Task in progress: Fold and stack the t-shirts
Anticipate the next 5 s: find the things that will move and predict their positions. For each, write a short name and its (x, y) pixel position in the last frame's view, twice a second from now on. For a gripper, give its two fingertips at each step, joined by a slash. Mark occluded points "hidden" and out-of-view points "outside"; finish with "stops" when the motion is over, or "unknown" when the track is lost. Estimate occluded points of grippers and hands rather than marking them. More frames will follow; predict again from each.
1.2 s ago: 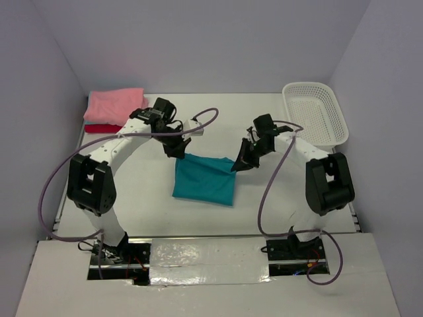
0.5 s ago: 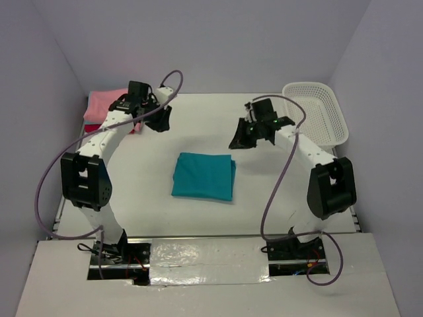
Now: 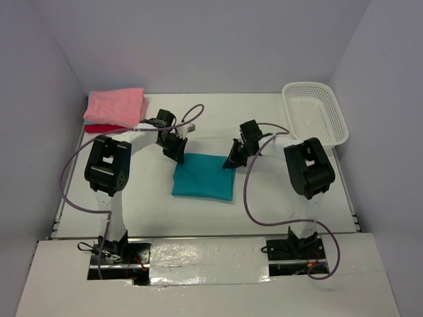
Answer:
teal t-shirt: (204, 177) (204, 175) (204, 174) (204, 175) (200, 171) (184, 146) (154, 119) (127, 104) (112, 99) (110, 102) (109, 102)
robot's left gripper: (183, 162)/(183, 162) (171, 142)/(185, 149) (166, 168)/(180, 172) (176, 178)/(188, 176) (189, 186)/(190, 186) (170, 147)/(170, 147) (143, 95)/(143, 95) (106, 89)/(106, 89) (95, 98)/(99, 99) (64, 91)/(87, 94) (108, 113)/(130, 125)
robot's right gripper: (224, 167)/(224, 167) (222, 154)/(234, 159) (224, 167)/(243, 173) (215, 177)/(232, 183) (207, 175)/(222, 183) (219, 175)/(237, 181) (227, 172)/(246, 177) (229, 176)/(248, 180) (228, 178)/(247, 182) (227, 175)/(246, 179) (238, 173)/(258, 178)

